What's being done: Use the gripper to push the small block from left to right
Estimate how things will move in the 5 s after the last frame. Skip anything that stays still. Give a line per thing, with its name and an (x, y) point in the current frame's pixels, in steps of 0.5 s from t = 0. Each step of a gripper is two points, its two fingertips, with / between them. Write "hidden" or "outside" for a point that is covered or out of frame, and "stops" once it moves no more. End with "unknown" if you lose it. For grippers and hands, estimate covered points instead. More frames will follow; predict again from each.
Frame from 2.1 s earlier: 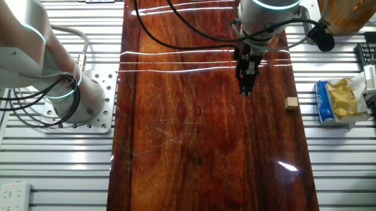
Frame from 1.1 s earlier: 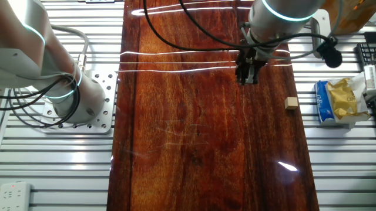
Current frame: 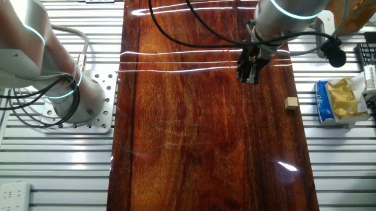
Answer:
gripper: (239, 79)/(239, 79) (252, 80)/(252, 80) (275, 91)/(275, 91) (292, 95)/(292, 95) (301, 98)/(301, 98) (308, 99)/(308, 99) (313, 102)/(313, 102) (317, 101)/(317, 101) stops

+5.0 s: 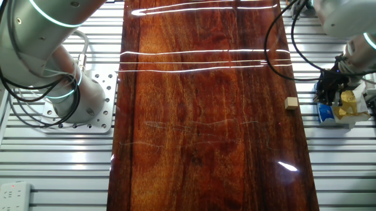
small wooden block: (291, 103) (291, 103) (291, 103) (291, 103) (291, 103) (289, 103) (287, 103) (285, 103) (284, 103) (280, 104) (275, 105)
gripper: (316, 102)/(316, 102) (316, 102)/(316, 102) (315, 102)/(315, 102) (312, 101)/(312, 101) (303, 105)/(303, 105) (298, 108)/(298, 108) (293, 108)/(293, 108) (293, 103)/(293, 103) (291, 102)/(291, 102) (286, 105)/(286, 105) (283, 106)/(283, 106)

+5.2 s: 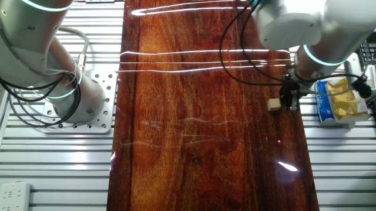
small wooden block: (274, 105) (266, 105) (260, 105) (255, 105) (250, 105) (242, 104) (232, 104) (225, 103) (221, 104) (216, 104) (216, 104)
gripper: (281, 107)/(281, 107) (273, 109)/(273, 109) (268, 109)/(268, 109) (262, 109)/(262, 109) (257, 109)/(257, 109) (250, 106)/(250, 106) (240, 105)/(240, 105) (232, 105)/(232, 105) (225, 104)/(225, 104) stops

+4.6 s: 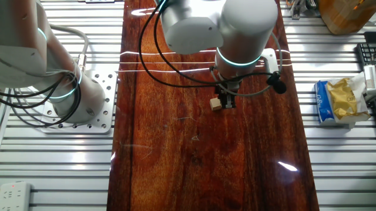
small wooden block: (216, 104) (216, 104) (214, 105) (212, 106) (211, 106) (209, 106) (206, 106) (203, 106) stops
gripper: (223, 104)/(223, 104) (223, 104)/(223, 104) (221, 105)/(221, 105) (219, 108)/(219, 108) (219, 109)/(219, 109) (219, 108)/(219, 108) (214, 108)/(214, 108) (211, 107)/(211, 107) (209, 110)/(209, 110) (209, 110)/(209, 110) (213, 110)/(213, 110)

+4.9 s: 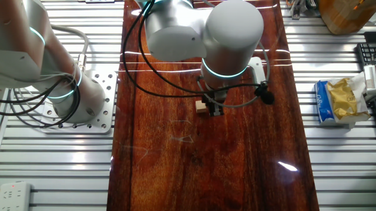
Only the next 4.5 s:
gripper: (211, 110)/(211, 110) (220, 109)/(220, 109) (233, 100)/(233, 100) (248, 85)/(248, 85) (251, 80)/(251, 80) (251, 80)/(251, 80) (251, 80)/(251, 80) (251, 80)/(251, 80) (263, 77)/(263, 77) (262, 77)/(262, 77)

